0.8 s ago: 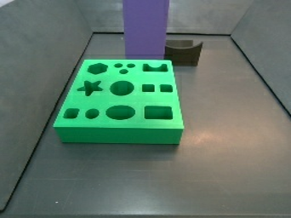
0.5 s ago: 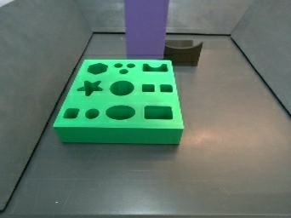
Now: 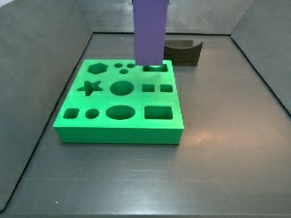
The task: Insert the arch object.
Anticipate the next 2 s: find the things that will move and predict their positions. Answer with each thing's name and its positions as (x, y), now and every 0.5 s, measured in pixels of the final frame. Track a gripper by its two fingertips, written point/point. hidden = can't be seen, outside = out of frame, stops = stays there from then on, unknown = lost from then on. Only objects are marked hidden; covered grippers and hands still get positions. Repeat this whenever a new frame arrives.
purple arch block: (151, 22) (150, 26) (153, 32) (156, 42) (158, 51)
robot gripper: (132, 3)/(169, 3) (133, 9)/(166, 9) (137, 16)/(171, 16) (140, 27)/(173, 28) (143, 38)/(174, 39)

